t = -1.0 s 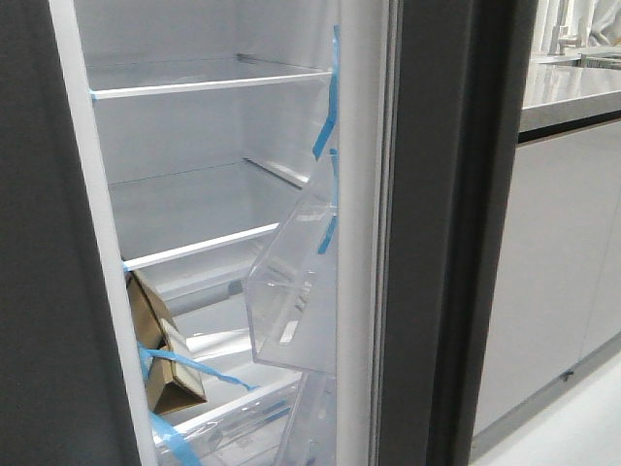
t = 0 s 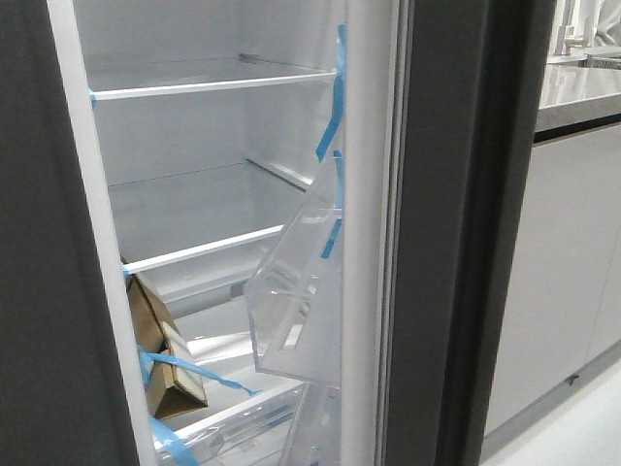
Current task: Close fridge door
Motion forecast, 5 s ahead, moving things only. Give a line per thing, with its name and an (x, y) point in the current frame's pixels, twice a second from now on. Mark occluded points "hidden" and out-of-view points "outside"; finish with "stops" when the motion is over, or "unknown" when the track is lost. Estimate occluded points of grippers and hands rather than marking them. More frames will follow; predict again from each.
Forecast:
dark gray fridge door: (429, 231) (429, 231) (429, 231) (429, 231) (431, 231) (396, 230) (310, 226) (272, 223) (258, 221) stops

